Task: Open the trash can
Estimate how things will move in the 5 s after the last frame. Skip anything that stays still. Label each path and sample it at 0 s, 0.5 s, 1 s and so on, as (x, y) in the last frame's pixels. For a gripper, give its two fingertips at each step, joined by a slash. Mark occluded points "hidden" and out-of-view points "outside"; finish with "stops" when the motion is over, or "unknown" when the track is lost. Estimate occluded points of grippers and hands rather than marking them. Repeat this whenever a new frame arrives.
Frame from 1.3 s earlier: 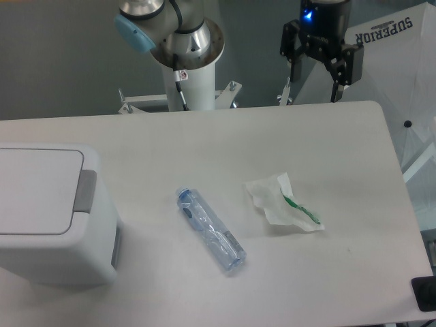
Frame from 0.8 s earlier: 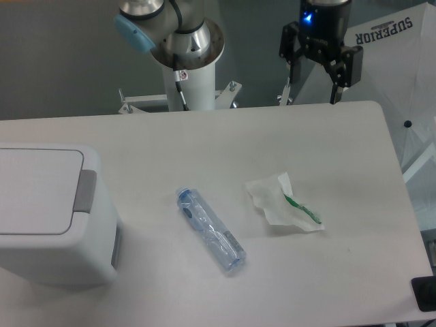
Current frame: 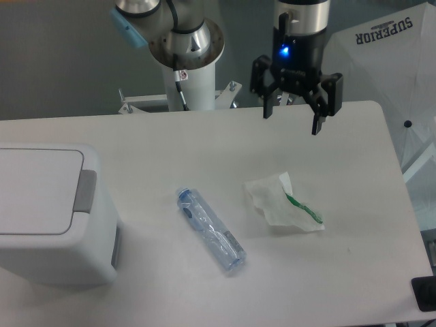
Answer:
gripper: (314, 133)/(268, 119) (274, 163)/(221, 159) (223, 180)/(169, 177) (180, 200)/(124, 199) (158, 203)/(101, 201) (146, 205)/(90, 201) stops

